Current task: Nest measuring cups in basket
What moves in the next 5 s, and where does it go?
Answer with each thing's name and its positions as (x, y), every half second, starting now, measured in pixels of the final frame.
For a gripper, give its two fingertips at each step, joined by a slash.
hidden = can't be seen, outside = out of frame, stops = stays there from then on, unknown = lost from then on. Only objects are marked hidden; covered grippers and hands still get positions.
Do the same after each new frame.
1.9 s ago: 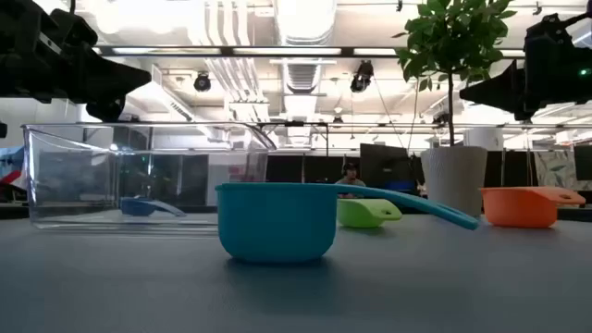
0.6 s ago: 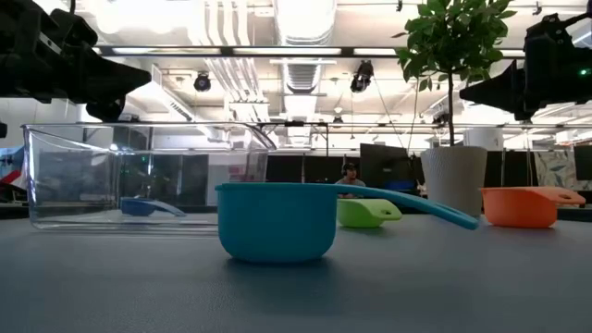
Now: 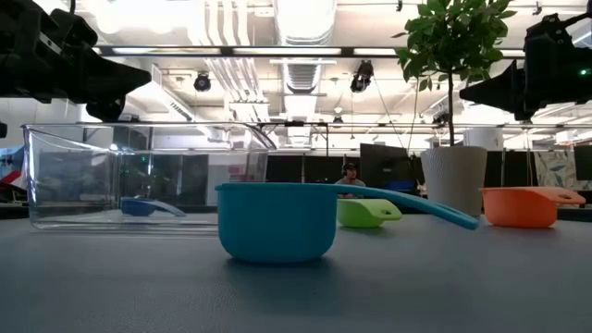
robot's left gripper: (148, 79)/(148, 79) (148, 79)/(148, 79) (148, 74)/(148, 74) (148, 73)/(148, 73) (153, 61)/(151, 59) (215, 35)/(213, 23) (299, 47)/(300, 41) (366, 79)/(371, 75) (442, 125)/(452, 127) (490, 146)/(503, 156) (506, 170)/(519, 185)

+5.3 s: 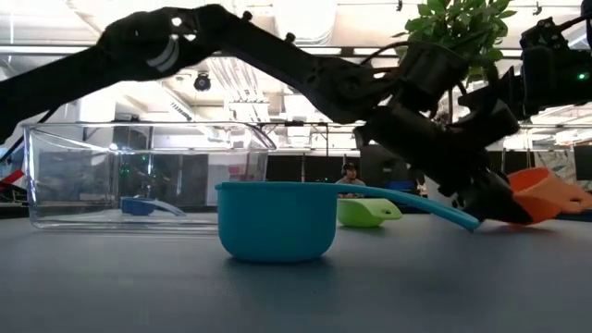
orange measuring cup: (536, 196) (507, 191) (461, 172) (375, 127) (278, 84) (200, 51) (170, 42) (171, 46) (174, 44) (183, 41) (200, 40)
robot's left gripper: (515, 195)/(526, 210) (504, 212)/(504, 212) (460, 203)/(460, 203) (367, 112)/(367, 112) (268, 70)/(268, 70) (181, 55)/(181, 55) (160, 52)/(160, 52) (166, 52)/(166, 52) (174, 53)/(174, 53) (183, 53)/(183, 53) (207, 49)/(207, 49)
robot's right gripper: (460, 111)/(460, 111) (460, 111)/(460, 111) (460, 111)/(460, 112) (460, 111)/(460, 111) (460, 112)/(460, 112) (460, 112)/(460, 112) (457, 96)/(457, 96) (430, 39)/(430, 39) (367, 47)/(365, 48) (323, 36)/(320, 39) (294, 3)/(291, 21)

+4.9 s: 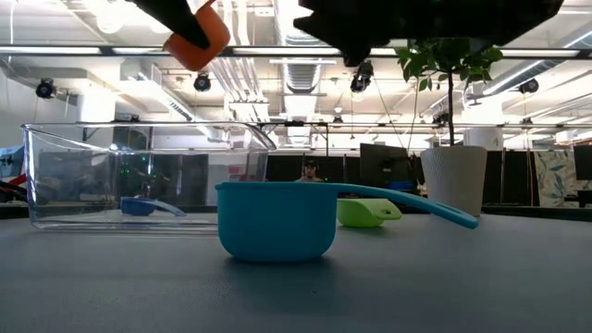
orange measuring cup: (197, 37) (211, 50) (196, 59) hidden hidden hidden hidden hidden hidden hidden hidden
robot's left gripper: (205, 47)/(205, 47) (215, 70)/(215, 70) (208, 80)/(208, 80) (2, 48)/(2, 48) outside outside outside outside outside outside outside
robot's right gripper: (299, 7)/(296, 24) (285, 21)/(286, 41) (286, 23)/(286, 44) (293, 13)/(293, 33) (331, 6)/(328, 25) outside outside outside outside outside outside

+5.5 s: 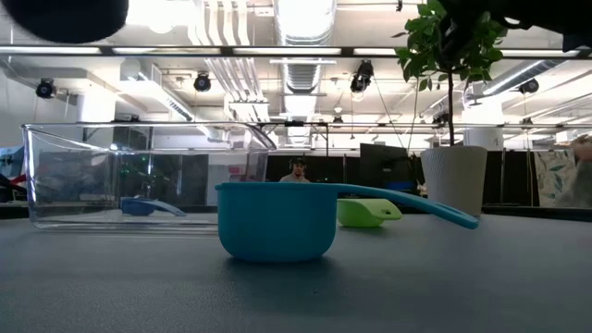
orange measuring cup: hidden hidden (284, 50) (304, 76) (314, 81) (314, 80) (313, 80) (313, 80) (313, 82) (312, 84) (307, 81)
dark blue measuring cup: (67, 9) (174, 34) (281, 58) (302, 84) (314, 89) (314, 88) (313, 88) (312, 89) (312, 91) (310, 93) (302, 89)
robot's left gripper: outside (215, 10)/(215, 10) (288, 56)/(288, 56) (312, 81)/(312, 81) (326, 83)/(327, 83) (327, 82)/(327, 82) (325, 84)/(325, 84) (324, 84)/(324, 84) (323, 85)/(327, 86) (323, 87)/(324, 87) (313, 90)/(313, 90)
robot's right gripper: outside (413, 15)/(405, 26) (415, 24)/(415, 23) (396, 33)/(398, 29) (356, 56)/(368, 44) (335, 72)/(348, 55) (336, 75)/(342, 64) (340, 74)/(343, 68) (343, 75)/(345, 70) (346, 78)/(347, 75) (341, 64)/(346, 60)

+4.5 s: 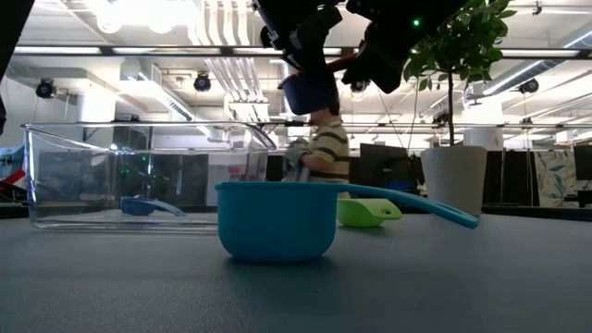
orange measuring cup: (312, 84) (307, 81) (311, 93) (314, 88) (314, 87) (342, 104) (377, 125) (408, 146) (422, 166) (436, 186) (445, 198)
dark blue measuring cup: (310, 93) (302, 89) (306, 99) (312, 95) (313, 94) (340, 110) (373, 131) (403, 151) (416, 171) (430, 191) (438, 203)
robot's left gripper: (323, 87)/(324, 87) (313, 90)/(313, 90) (319, 101)/(319, 101) (327, 94)/(327, 94) (328, 93)/(328, 93) (325, 71)/(332, 77) (307, 37)/(315, 41) outside (255, 3)/outside (261, 9)/(264, 4) (228, 17)/(226, 11)
robot's right gripper: (346, 78)/(347, 75) (341, 64)/(346, 60) (349, 77)/(353, 70) (348, 88)/(352, 80) (351, 88)/(353, 82) (354, 79)/(357, 75) (408, 102)/(410, 99) (450, 145)/(452, 143) (469, 173)/(471, 172) (467, 165)/(474, 168) (523, 123)/(529, 140)

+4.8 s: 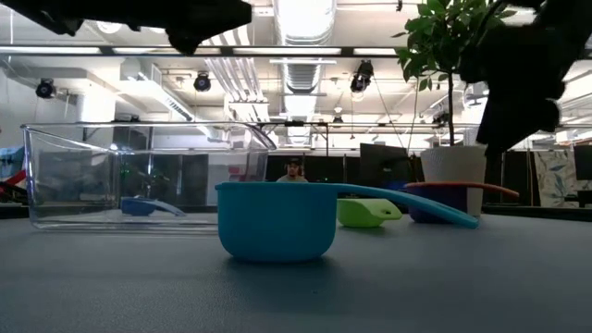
red measuring cup: hidden hidden hidden hidden (482, 119) (443, 132) (443, 165) (443, 170) (443, 171) (443, 173) (444, 190)
robot's left gripper: (249, 15)/(248, 9) (213, 23)/(210, 17) (218, 30)/(216, 25) (219, 30)/(217, 25) (222, 3)/outside (221, 4)/outside (225, 1)/outside (228, 9)/(226, 4) (227, 13)/(225, 8) stops
robot's right gripper: (484, 138)/(491, 149) outside outside outside (445, 118)/(445, 118) (433, 136)/(433, 136) (421, 159)/(421, 159) (424, 167)/(422, 167) (425, 167)/(420, 167) (419, 172)/(414, 172) (427, 165)/(422, 165)

